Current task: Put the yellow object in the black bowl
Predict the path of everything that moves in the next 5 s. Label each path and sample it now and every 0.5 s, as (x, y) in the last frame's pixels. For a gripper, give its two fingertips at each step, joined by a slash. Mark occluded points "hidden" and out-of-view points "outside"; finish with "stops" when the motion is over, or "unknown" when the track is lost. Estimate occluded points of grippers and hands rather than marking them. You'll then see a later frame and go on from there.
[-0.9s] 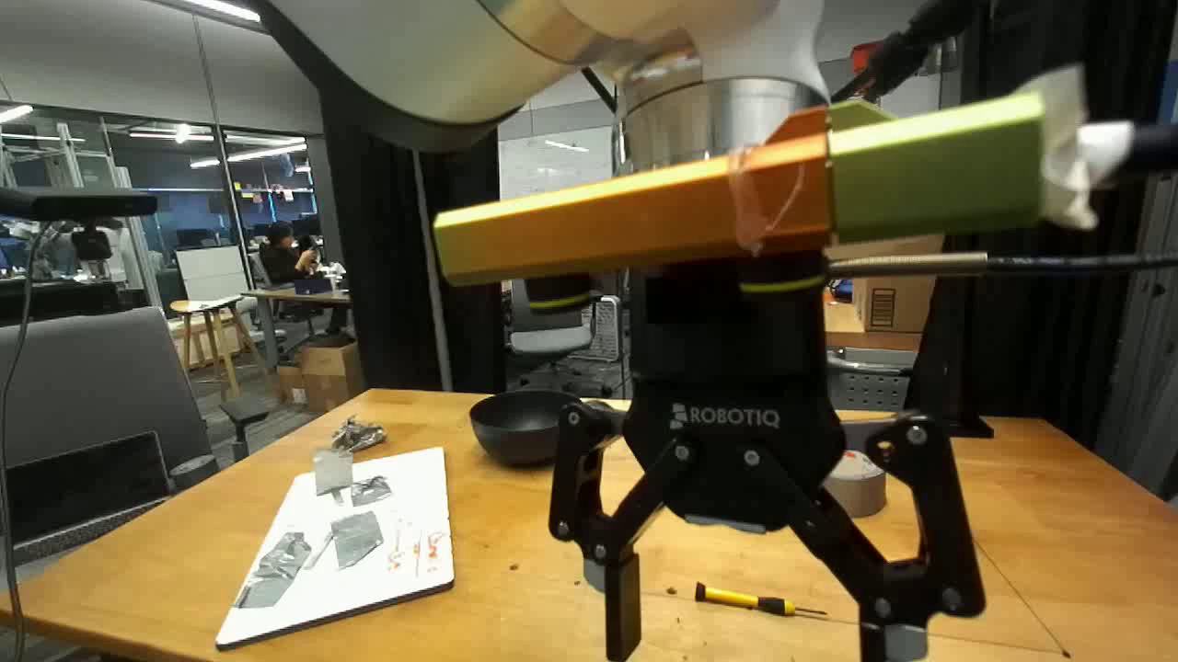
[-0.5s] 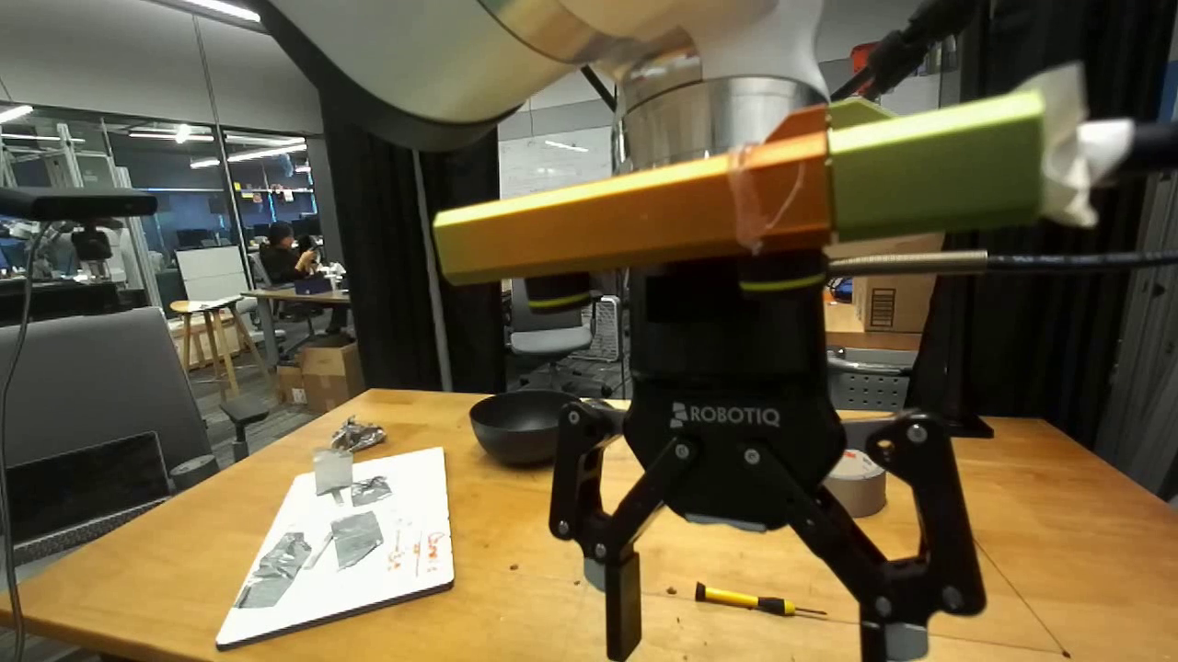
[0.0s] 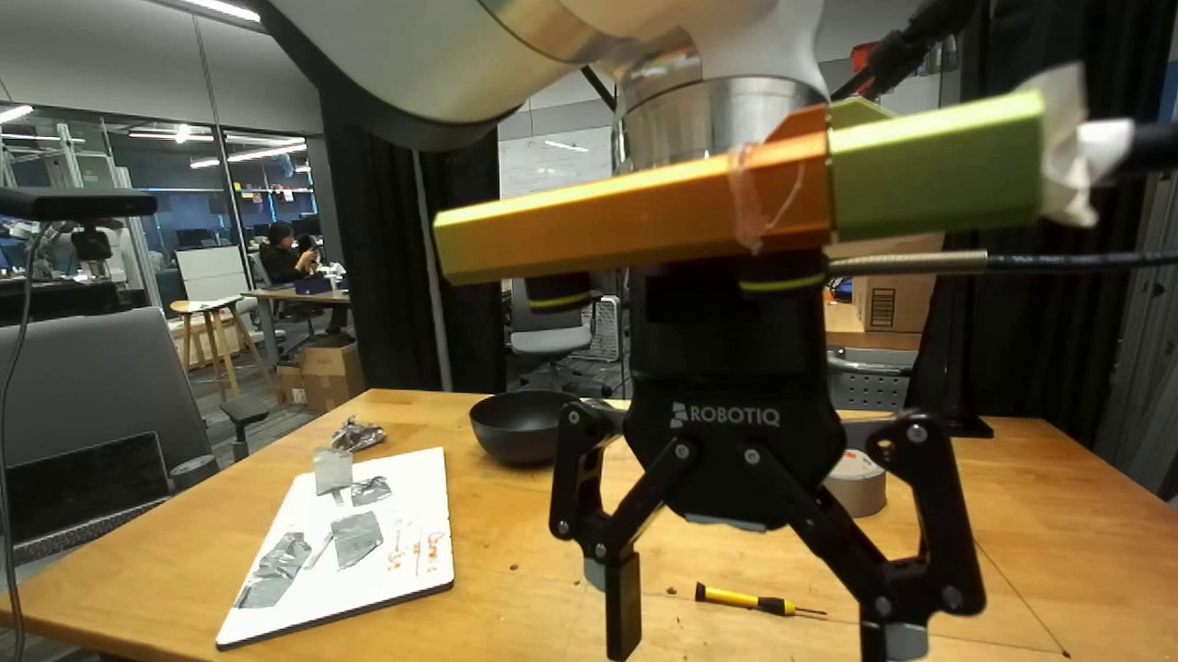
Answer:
yellow screwdriver: (757, 601) (757, 601) (757, 601) (757, 601) (757, 601) (757, 601) (757, 601) (757, 601) (757, 601) (758, 586) (758, 576)
gripper: outside/(638, 654) outside/(636, 652) (764, 658)/(598, 555) (600, 516)/(546, 435) (542, 460)/(544, 399) (609, 502)/(629, 441) (629, 554)/(656, 493) (666, 608)/(691, 543) (685, 624)/(708, 559) (706, 598)/(715, 564) (714, 583)/(718, 568)

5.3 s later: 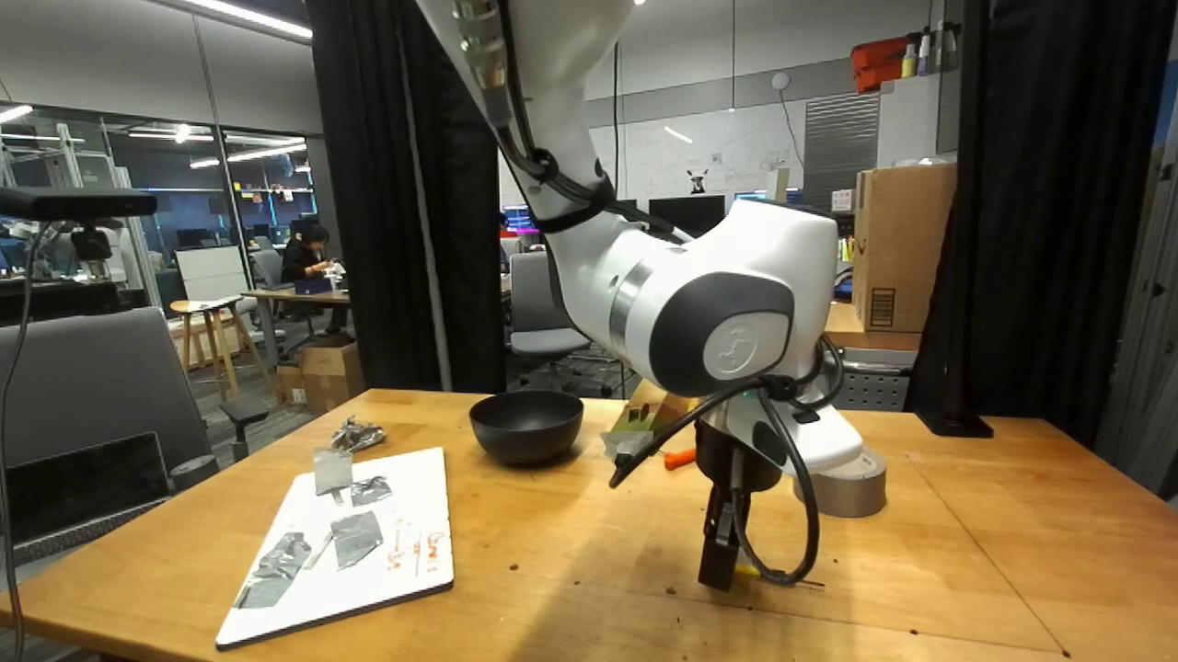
yellow screwdriver: (758, 574) (739, 513) (660, 418) (547, 376) (497, 366) (494, 366) (505, 376) (505, 378) (506, 380) (506, 381) hidden
gripper: (714, 583)/(717, 568) (704, 528)/(704, 514) (621, 431)/(621, 420) (507, 394)/(505, 386) (469, 383)/(466, 377) (475, 381)/(471, 375) (483, 394)/(478, 389) (487, 396)/(482, 392) (487, 396)/(482, 391) (487, 397)/(482, 392) (494, 405)/(478, 391)

